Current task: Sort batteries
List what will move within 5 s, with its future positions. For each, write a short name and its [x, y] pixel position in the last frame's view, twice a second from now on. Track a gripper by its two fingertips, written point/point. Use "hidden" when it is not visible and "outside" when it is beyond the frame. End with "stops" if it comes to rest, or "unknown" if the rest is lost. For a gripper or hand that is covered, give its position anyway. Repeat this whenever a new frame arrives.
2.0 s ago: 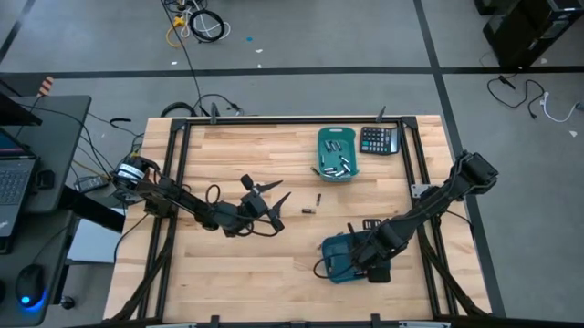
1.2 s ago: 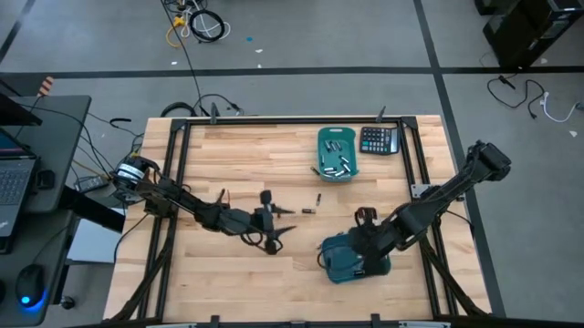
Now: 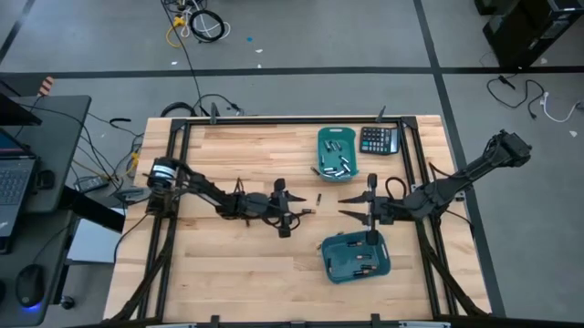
black and copper battery: [318, 200] [318, 200] [318, 200] [318, 200] [318, 200] [399, 170] [378, 163] [367, 159] stops
robot's right gripper: [339, 211]/[339, 203] [339, 211]/[339, 204] [338, 209]/[338, 201] [338, 209]/[338, 201] [338, 209]/[338, 201] [338, 210]/[339, 203] [340, 194]/[342, 188] [341, 180]/[342, 177] [376, 203]/[376, 203] [417, 232]/[417, 232] [418, 253]/[418, 253]

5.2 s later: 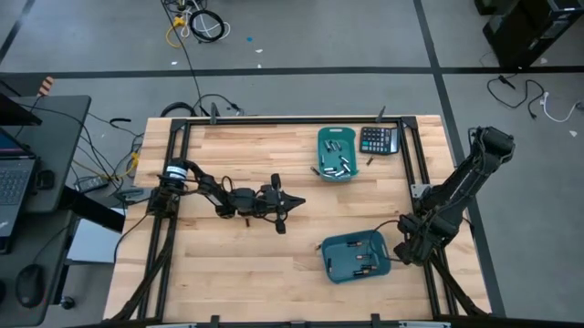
black and copper battery: hidden hidden hidden hidden hidden hidden hidden [353, 202] [348, 206] [337, 211] [328, 215]
robot's left gripper: [306, 200]/[306, 201] [306, 200]/[306, 201] [306, 200]/[306, 201] [306, 200]/[306, 201] [306, 200]/[306, 201] [305, 197]/[305, 198] [307, 202]/[307, 202] [323, 210]/[323, 212] [327, 207]/[324, 216] [331, 204]/[328, 216] [330, 213]/[325, 225]
robot's right gripper: [419, 249]/[419, 249] [414, 244]/[414, 244] [413, 241]/[413, 241] [405, 242]/[412, 239] [404, 244]/[408, 241] [406, 235]/[407, 234] [398, 218]/[399, 217] [364, 203]/[364, 202] [340, 210]/[340, 208] [337, 212]/[337, 210] [329, 214]/[329, 212]

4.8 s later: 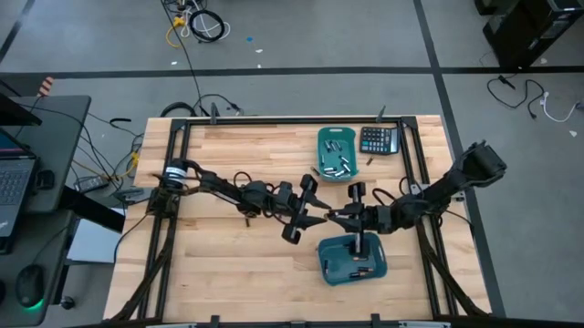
black and copper battery: [328, 215] [328, 215] [329, 214] [330, 214] [331, 211] [332, 210] [330, 220] [328, 231] [328, 230] [333, 238] [337, 246]
robot's left gripper: [330, 207]/[327, 219] [331, 213]/[325, 225] [332, 209]/[328, 219] [330, 212]/[330, 215] [330, 212]/[329, 214] [331, 200]/[331, 203] [338, 217]/[337, 219] [324, 229]/[324, 231] [324, 224]/[323, 227] [330, 240]/[329, 242] [332, 242]/[332, 245]
robot's right gripper: [330, 215]/[330, 214] [329, 216]/[329, 214] [329, 214]/[329, 212] [328, 216]/[328, 213] [328, 219]/[329, 210] [338, 207]/[344, 195] [364, 198]/[371, 189] [370, 197]/[377, 187] [364, 180]/[373, 170] [370, 163]/[380, 155] [370, 160]/[379, 152]

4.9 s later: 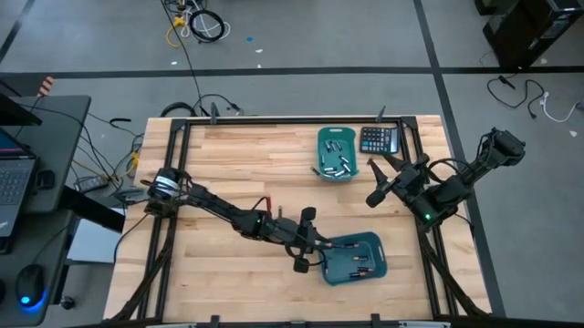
black and copper battery: [337, 246] [338, 250] [340, 257] [348, 259] [354, 257] stops
robot's left gripper: [331, 242]/[331, 245] [332, 243]/[331, 249] [334, 241]/[333, 249] [308, 211]/[309, 219] [264, 180]/[268, 187] [258, 177]/[262, 184] [272, 206]/[274, 213] [274, 208]/[277, 214] stops
robot's right gripper: [370, 160]/[379, 152] [369, 160]/[379, 152] [369, 160]/[378, 153] [363, 163]/[372, 155] [351, 161]/[360, 153] [325, 159]/[332, 148] [321, 174]/[324, 163] [343, 150]/[350, 142] [348, 140]/[355, 133] stops

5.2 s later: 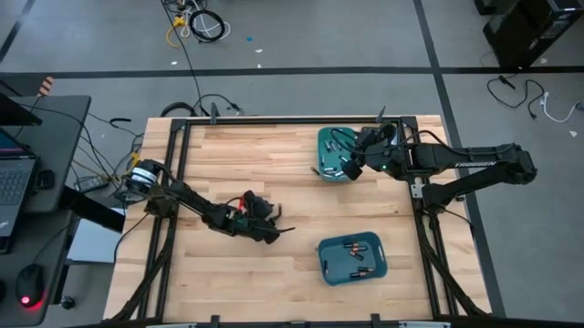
black and copper battery: [280, 210] [278, 208] [278, 208] [278, 206] [278, 204] [277, 201] stops
robot's left gripper: [274, 205]/[280, 215] [274, 208]/[280, 218] [274, 206]/[280, 214] [274, 205]/[279, 212] [274, 205]/[277, 209] [275, 206]/[275, 207] [273, 207]/[279, 214] [276, 200]/[284, 205] [271, 198]/[280, 203] [272, 196]/[279, 204] [272, 198]/[275, 201]

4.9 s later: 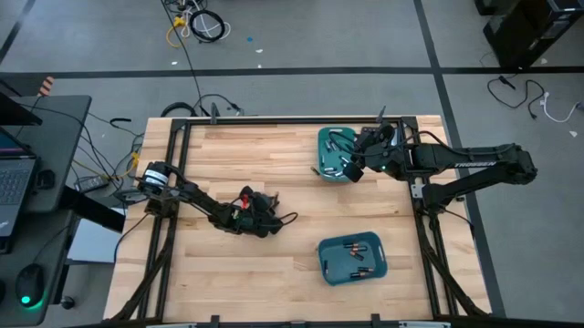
black and copper battery: [276, 198] [276, 196] [278, 195] [287, 196] [302, 194] [310, 191] [315, 190] [315, 190] [314, 190] [324, 196] [339, 210]
robot's left gripper: [272, 197]/[276, 201] [270, 197]/[271, 198] [275, 198]/[275, 198] [279, 197]/[280, 197] [301, 198]/[301, 198] [311, 190]/[311, 191] [311, 189]/[311, 190] [311, 190]/[312, 192] [311, 189]/[312, 192] [308, 179]/[312, 191] [285, 176]/[292, 186]
robot's right gripper: [347, 145]/[353, 137] [347, 145]/[354, 137] [347, 146]/[354, 138] [342, 159]/[347, 150] [321, 193]/[319, 182] [318, 197]/[317, 185] [316, 196]/[315, 185] [313, 194]/[312, 184] [312, 189]/[312, 187] [314, 184]/[314, 182] [337, 211]/[337, 210]

